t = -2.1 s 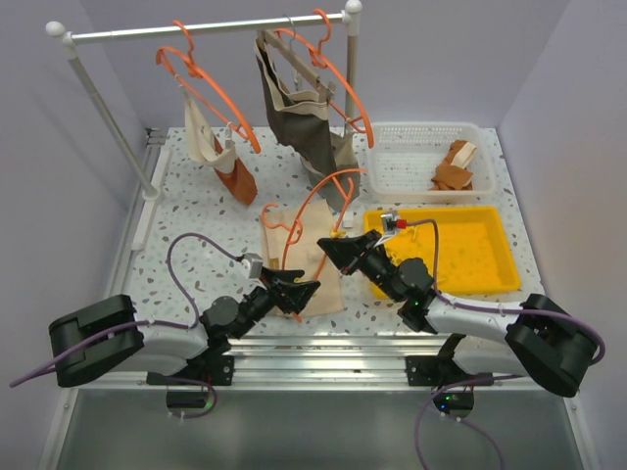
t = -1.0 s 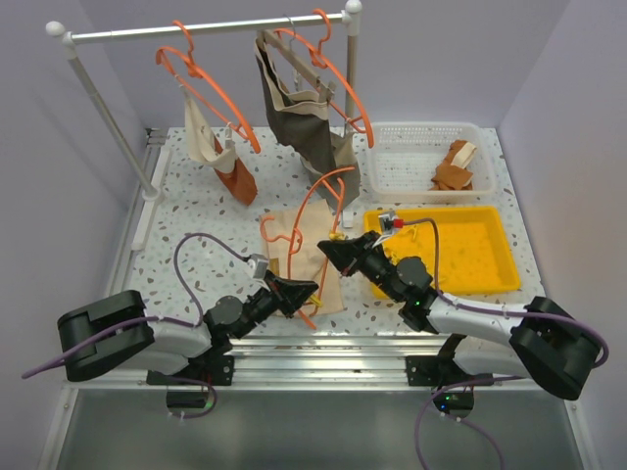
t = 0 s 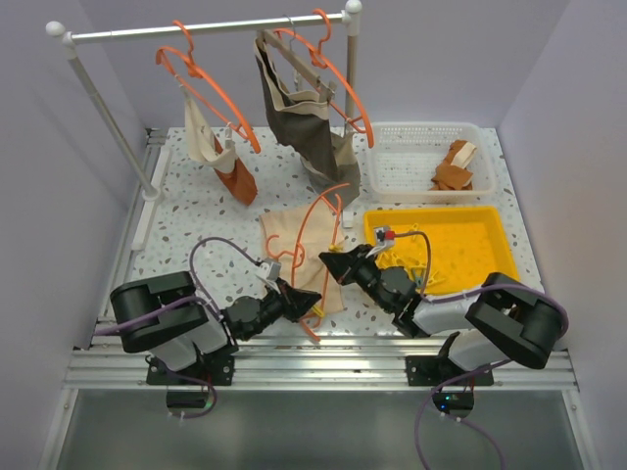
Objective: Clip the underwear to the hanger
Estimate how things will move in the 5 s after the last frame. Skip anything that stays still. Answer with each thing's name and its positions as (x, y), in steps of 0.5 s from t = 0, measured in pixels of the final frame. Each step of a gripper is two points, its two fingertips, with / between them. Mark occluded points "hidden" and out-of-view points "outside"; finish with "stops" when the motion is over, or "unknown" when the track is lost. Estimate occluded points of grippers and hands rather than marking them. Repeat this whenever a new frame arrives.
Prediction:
orange plastic hanger: (310, 259) (299, 262) (287, 265) (284, 266) (282, 266) (281, 271) (280, 277) (282, 277) stops
yellow clothespin: (336, 248) (319, 249) (300, 250) (297, 250) (296, 250) (298, 255) (301, 261) (303, 261) (305, 260) stops
yellow clothespin: (317, 310) (309, 299) (301, 287) (298, 285) (296, 283) (298, 287) (300, 291) (301, 293) stops
robot's left gripper: (320, 293)/(320, 293) (304, 270)/(305, 271) (300, 270)/(300, 270) (293, 265)/(293, 265) (294, 266)/(294, 266) (294, 267)/(295, 268) (298, 275)/(299, 275) (300, 275)/(300, 275) (302, 278)/(303, 278) stops
robot's right gripper: (320, 254)/(321, 254) (298, 247)/(299, 247) (292, 255)/(292, 254) (285, 252)/(286, 252) (287, 254)/(288, 254) (288, 256)/(289, 256) (293, 266)/(294, 266) (294, 268)/(303, 267) (300, 273)/(313, 268) (293, 266)/(307, 259) (319, 270)/(335, 264)

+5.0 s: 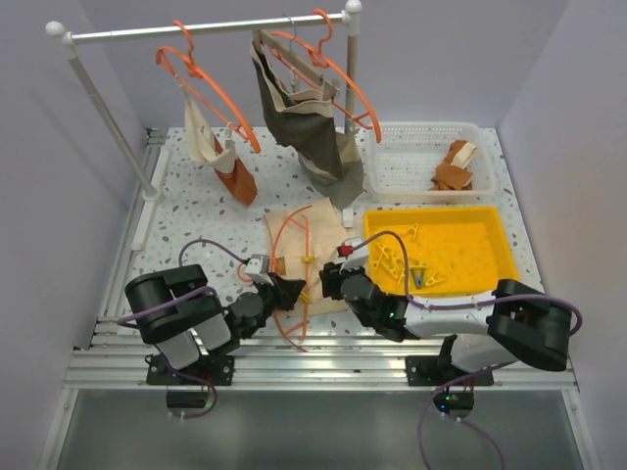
orange plastic hanger: (286, 276) (286, 276) (287, 276) (292, 277) (293, 277) (293, 277) (292, 277) (290, 276) (287, 276) (280, 275) (260, 272)
yellow clothespin: (309, 259) (309, 259) (309, 259) (313, 259) (313, 259) (313, 259) (313, 259) hidden hidden (295, 258) (276, 251)
yellow clothespin: (304, 297) (303, 296) (303, 296) (303, 294) (303, 293) (304, 292) (303, 292) (302, 291) (302, 288) (294, 275) (272, 279)
robot's left gripper: (304, 280)/(304, 280) (304, 280)/(304, 280) (303, 278)/(304, 278) (302, 277)/(303, 277) (302, 276)/(303, 276) (302, 275)/(303, 275) (303, 273)/(303, 273) (302, 272)/(303, 272) (301, 271)/(302, 271) (293, 259)/(293, 259) (273, 252)/(274, 252)
robot's right gripper: (320, 272)/(337, 267) (321, 284)/(339, 278) (333, 283)/(333, 283) (347, 279)/(348, 279) (337, 274)/(349, 271) (309, 283)/(318, 279) (305, 278)/(314, 274) (306, 276)/(314, 272) (304, 272)/(307, 271) (299, 269)/(300, 268) (279, 263)/(280, 262)

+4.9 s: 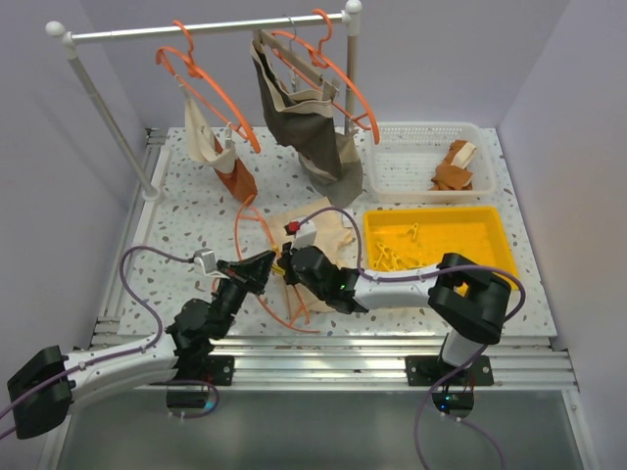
orange plastic hanger: (261, 270) (255, 278) (242, 284) (245, 285) stops
yellow clothespin: (276, 251) hidden (256, 260) hidden hidden hidden (257, 269) hidden hidden hidden hidden
yellow clothespin: (278, 269) (243, 325) (234, 247) (228, 262) (228, 262) hidden hidden (226, 267) (227, 265) (226, 267) (224, 271)
robot's left gripper: (273, 251)/(274, 251) (273, 256)/(273, 256) (280, 259)/(280, 259) (274, 257)/(274, 257) (267, 252)/(281, 255) (251, 250)/(265, 253) (203, 252)/(232, 242) (178, 265)/(208, 247) stops
robot's right gripper: (279, 261)/(280, 261) (275, 270)/(276, 270) (258, 273)/(260, 273) (255, 273)/(270, 268) (260, 273)/(275, 264) (255, 267)/(274, 252) (251, 252)/(272, 237) (225, 277)/(234, 263) (233, 270)/(241, 257) (232, 272)/(237, 257) (233, 277)/(237, 263)

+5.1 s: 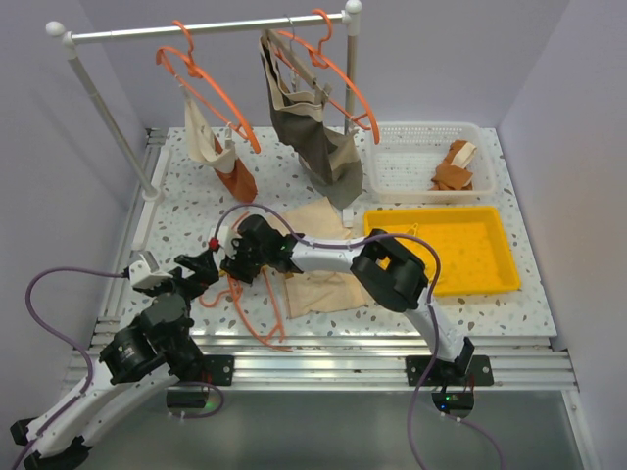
orange plastic hanger: (248, 284) (244, 285) (243, 285) (245, 285) (251, 285) (258, 286) stops
yellow clothespin: (223, 271) hidden hidden hidden hidden hidden (292, 231) (296, 240) hidden (298, 262) (292, 263)
robot's left gripper: (180, 266)/(208, 250) (182, 266)/(210, 251) (183, 266)/(211, 251) (185, 266)/(212, 252) (190, 263)/(216, 249) (233, 255)/(258, 251) (221, 259)/(253, 252) (230, 258)/(260, 256) (238, 257)/(268, 257) (245, 258)/(275, 260) (243, 257)/(273, 259)
robot's right gripper: (233, 278)/(237, 263) (230, 276)/(233, 262) (231, 272)/(232, 268) (238, 274)/(238, 272) (247, 271)/(248, 269) (279, 277)/(280, 275) (292, 239)/(294, 239) (295, 253)/(298, 252) (286, 248)/(300, 245) (308, 254)/(311, 253) (303, 265)/(306, 264)

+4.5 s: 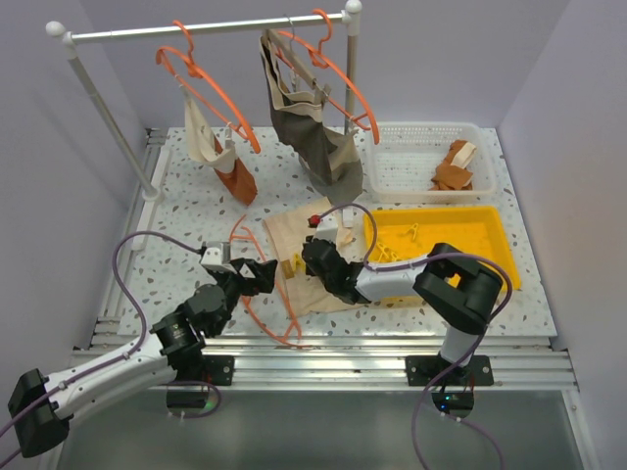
yellow clothespin: (298, 261) (292, 263) (287, 264) (286, 264) (286, 264) (286, 265) (286, 267) (286, 267) hidden hidden hidden
robot's right gripper: (308, 253)/(311, 253) (304, 264)/(307, 263) (298, 263)/(304, 260) (296, 253)/(310, 245) (302, 261)/(315, 245) (293, 267)/(302, 252) (290, 269)/(295, 258) (285, 264)/(290, 253) (279, 260)/(284, 247) (283, 272)/(287, 259) (281, 271)/(284, 258)

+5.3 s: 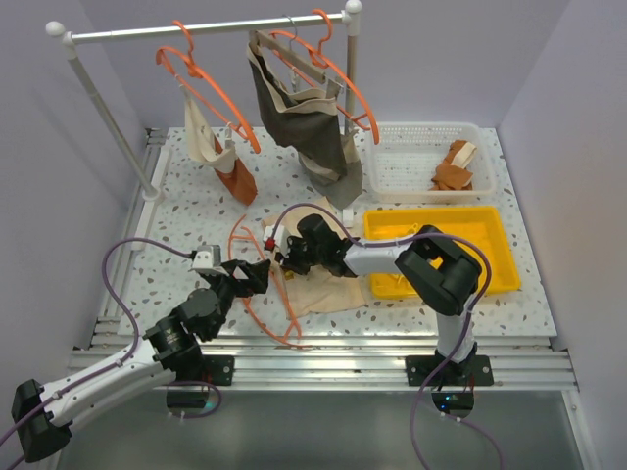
yellow clothespin: (289, 273) (287, 267) (289, 265) (289, 264) (288, 264) (289, 263) (297, 255) (299, 252) (290, 263) (286, 271) (281, 279)
robot's left gripper: (238, 259)/(268, 259) (243, 262)/(274, 263) (256, 260)/(286, 266) (257, 258)/(286, 265) (256, 259)/(286, 266) (256, 259)/(286, 266) (259, 256)/(287, 266) (268, 244)/(288, 266) (274, 252)/(282, 286) (275, 257)/(278, 292) (281, 257)/(284, 290)
robot's right gripper: (282, 266)/(283, 262) (284, 260)/(287, 251) (294, 265)/(301, 249) (296, 270)/(301, 255) (295, 272)/(300, 261) (294, 271)/(296, 264) (301, 256)/(304, 250) (300, 260)/(304, 254) (289, 278)/(291, 271) (287, 285)/(287, 278) (283, 292)/(283, 284)

